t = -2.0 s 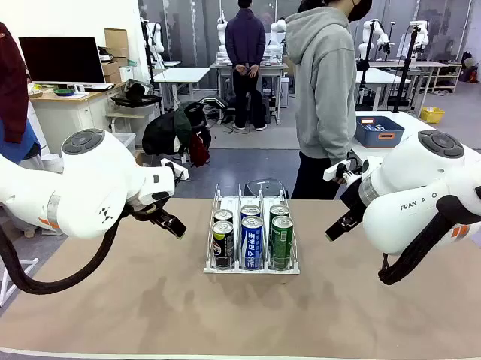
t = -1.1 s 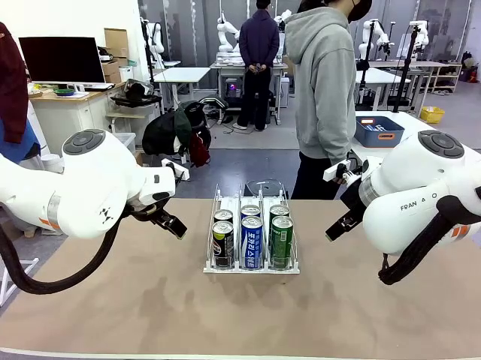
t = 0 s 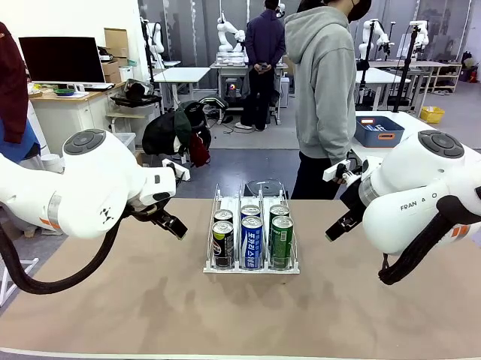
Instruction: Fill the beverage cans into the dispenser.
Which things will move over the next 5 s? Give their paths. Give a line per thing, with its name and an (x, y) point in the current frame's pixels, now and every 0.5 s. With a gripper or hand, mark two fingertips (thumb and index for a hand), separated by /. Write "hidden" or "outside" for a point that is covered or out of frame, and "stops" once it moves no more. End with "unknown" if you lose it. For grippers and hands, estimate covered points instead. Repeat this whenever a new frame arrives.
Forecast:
left gripper: (181, 239)/(184, 236) (183, 236)/(185, 232) (156, 203)/(159, 199) (144, 189)/(148, 184) (146, 191)/(149, 185) (133, 162)/(139, 153) (114, 115)/(125, 103) (123, 103)/(128, 95) (123, 103)/(127, 96) (119, 101)/(123, 96) (114, 98)/(117, 93)
right gripper: (330, 241)/(327, 236) (307, 230)/(305, 227) (340, 201)/(337, 196) (368, 180)/(365, 175) (365, 176)/(362, 171) (390, 131)/(385, 125) (421, 78)/(413, 70) (427, 64)/(423, 57) (427, 62)/(424, 56) (430, 62)/(427, 56) (432, 65)/(429, 59)

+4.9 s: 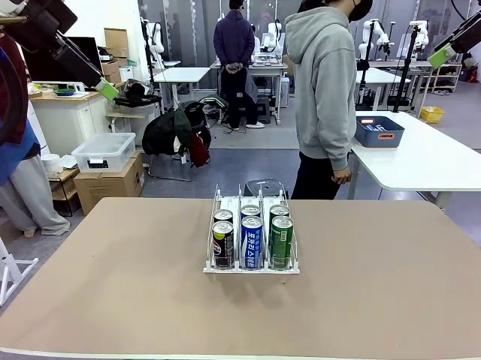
blue plastic bin: (378, 131) (378, 131) (378, 131) (378, 131) (378, 131) (378, 131) (377, 124) (376, 116) (367, 112) (329, 119) (290, 126)
left gripper: (113, 97)/(117, 92) (114, 99)/(118, 94) (117, 89)/(121, 84) (121, 76)/(124, 72) stops
right gripper: (432, 65)/(429, 59) (433, 65)/(430, 59) (437, 61)/(434, 56) (444, 57)/(441, 52) stops
hand on the left: (349, 178)/(345, 182) (349, 178)/(345, 182) (349, 178)/(345, 182) (349, 178)/(345, 182) (349, 178)/(345, 182) (349, 178)/(345, 182) (359, 154)/(356, 160) (369, 130)/(366, 137) (367, 111)/(364, 120) (314, 113)/(311, 123) (262, 116)/(257, 125)
hand on the right: outside outside outside outside outside outside outside outside (371, 96)/(375, 100) (345, 104)/(350, 110) (319, 112)/(325, 120)

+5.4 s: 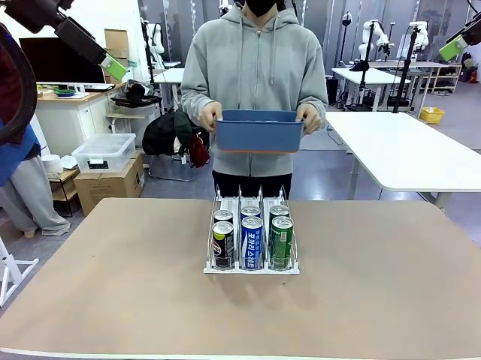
blue plastic bin: (259, 131) (246, 135) (237, 139) (242, 141) (247, 143) (253, 146) (251, 139) (246, 135) (234, 135) (230, 137) (235, 137)
green beverage can: hidden hidden (238, 133) hidden hidden hidden hidden (301, 83) (342, 105) (337, 106) (344, 107)
hand on the left: (219, 118)/(214, 128) (206, 123)/(201, 133) (196, 128)/(191, 138) (201, 127)/(196, 137) (205, 125)/(201, 137) (211, 128)/(206, 139) (210, 123)/(206, 135) (205, 119)/(201, 132) (195, 120)/(191, 131) (191, 124)/(186, 135) (196, 124)/(191, 135)
hand on the right: (298, 119)/(305, 128) (287, 124)/(293, 132) (278, 128)/(285, 136) (268, 126)/(270, 133) (257, 125)/(256, 131) (247, 130)/(253, 136) (267, 94)/(265, 98) (296, 81)/(300, 89) (331, 99)/(356, 116) (325, 98)/(352, 117) (332, 99)/(358, 118)

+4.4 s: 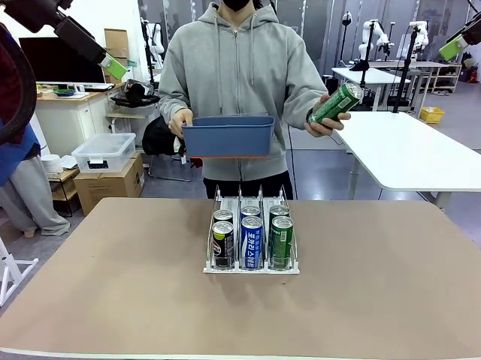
blue plastic bin: (228, 137) (234, 137) (239, 138) (244, 138) (246, 137) (247, 137) stops
green beverage can: (335, 106) (342, 107) (349, 107) (355, 109) (355, 108) (356, 108) (357, 109) (357, 110) (356, 108) stops
right gripper: (443, 58)/(440, 52) (443, 57)/(440, 52) (443, 57)/(440, 52) (443, 57)/(440, 52) (443, 58)/(440, 52) (426, 63)/(424, 58) (404, 71)/(403, 67) (380, 80)/(380, 76) (369, 90)/(371, 87) (358, 100)/(362, 97) (356, 102)/(359, 98)
hand on the left: (189, 124)/(185, 135) (195, 124)/(190, 135) (201, 124)/(196, 134) (205, 123)/(200, 134) stops
hand on the right: (324, 97)/(350, 116) (331, 99)/(357, 118) (338, 100)/(364, 119) (343, 101)/(369, 121) (344, 100)/(369, 121) (345, 100)/(370, 121) (346, 101)/(371, 121) (346, 101)/(372, 121) (346, 98)/(373, 119) stops

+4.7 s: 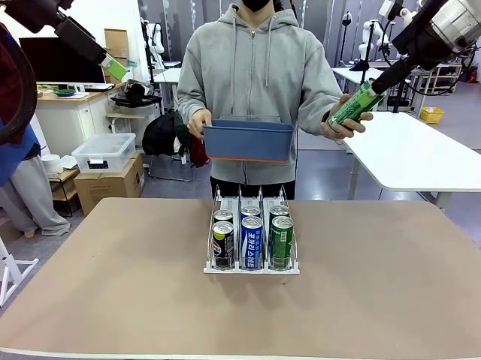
blue plastic bin: (249, 140) (248, 140) (247, 140) (247, 139) (247, 139) (242, 138) (238, 136) (244, 133) (257, 133) stops
green beverage can: (356, 106) (355, 107) (355, 107) (355, 107) (354, 107) (354, 108) (354, 108) (354, 108) (364, 125) (354, 149) (345, 173)
right gripper: (356, 102)/(359, 98) (356, 101)/(359, 98) (356, 101)/(359, 98) (356, 101)/(358, 98) (356, 101)/(358, 98) (356, 101)/(358, 98) (356, 101)/(358, 98) (356, 101)/(358, 98) (365, 121)/(367, 116) (354, 146)/(359, 142) (344, 172)/(351, 168)
hand on the left: (209, 124)/(204, 135) (208, 124)/(204, 135) (208, 123)/(203, 134) (207, 123)/(203, 134) (207, 122)/(203, 133) (202, 121)/(197, 133) (197, 119)/(192, 131) (203, 117)/(198, 130) (217, 119)/(211, 129) (217, 121)/(211, 131) (218, 123)/(212, 133)
hand on the right: (346, 95)/(373, 117) (346, 96)/(373, 117) (345, 96)/(373, 117) (344, 97)/(373, 117) (343, 96)/(372, 117) (347, 140)/(380, 131) (352, 173)/(386, 146) (299, 123)/(288, 160) (300, 115)/(299, 148) stops

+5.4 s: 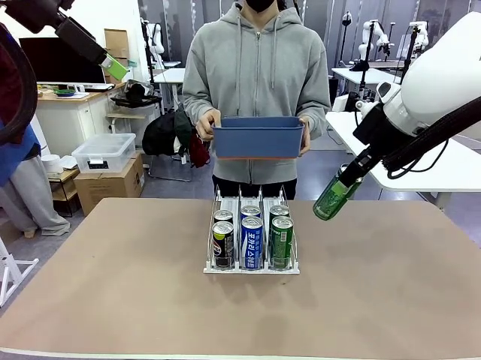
green beverage can: (337, 193) (330, 207) (321, 221) (305, 234) (294, 237) (291, 237) (290, 237) (288, 233) (285, 232) (283, 241) (283, 243)
green beverage can: (281, 242) (281, 242) (281, 242) (281, 242) (281, 242) (280, 240) (279, 238) (278, 232) (276, 226) (276, 229) (276, 230)
green beverage can: (279, 229) (279, 229) (279, 229) (279, 229) (279, 229) (278, 227) (278, 225) (277, 220) (277, 215) (278, 217) (278, 219)
right gripper: (335, 193)/(345, 189) (324, 206)/(339, 203) (312, 220)/(330, 217) (297, 235)/(315, 230) (289, 239)/(305, 236) (287, 239)/(302, 237) (285, 238)/(301, 236) (282, 235)/(298, 233) (279, 236)/(295, 232) (277, 241)/(294, 235) (276, 235)/(295, 228)

